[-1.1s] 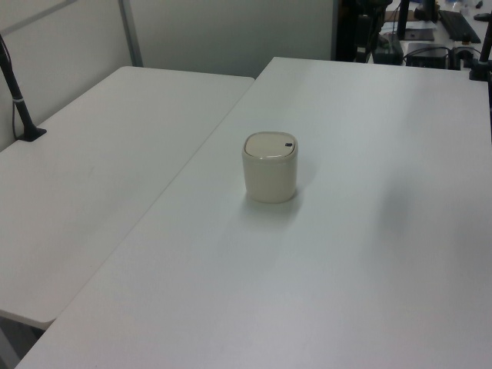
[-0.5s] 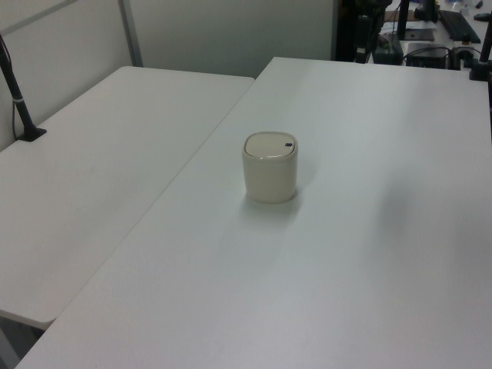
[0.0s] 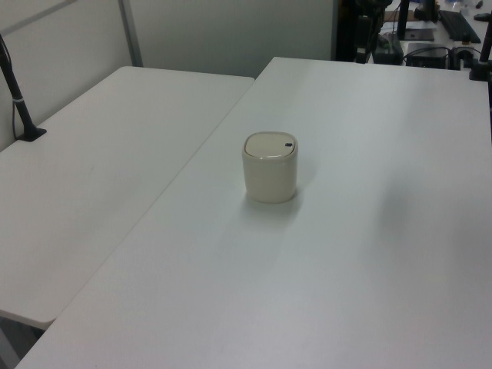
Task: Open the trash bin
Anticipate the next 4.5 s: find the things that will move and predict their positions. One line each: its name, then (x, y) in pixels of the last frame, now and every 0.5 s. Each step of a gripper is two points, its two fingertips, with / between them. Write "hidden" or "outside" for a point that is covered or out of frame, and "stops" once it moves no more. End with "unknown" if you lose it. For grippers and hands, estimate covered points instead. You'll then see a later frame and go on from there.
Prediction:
gripper: (373, 52)/(362, 66) (370, 52)/(366, 67) (336, 80)/(336, 91) (299, 106)/(299, 106) (285, 133)/(285, 133) (286, 145)/(286, 145) (286, 132)/(286, 132) (325, 81)/(320, 86) (367, 57)/(352, 74) (390, 43)/(377, 58)

